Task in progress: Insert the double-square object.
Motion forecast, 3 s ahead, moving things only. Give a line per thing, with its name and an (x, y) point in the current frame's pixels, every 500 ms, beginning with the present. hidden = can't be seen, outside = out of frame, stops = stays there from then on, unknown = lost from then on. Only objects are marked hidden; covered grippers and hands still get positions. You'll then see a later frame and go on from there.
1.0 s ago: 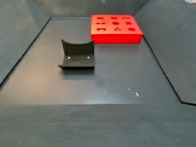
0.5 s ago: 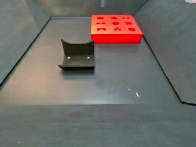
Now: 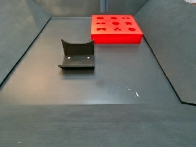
blue-grey double-square peg: (104, 5) (105, 7) (104, 7) (101, 9) (101, 10) (101, 10) (101, 12)

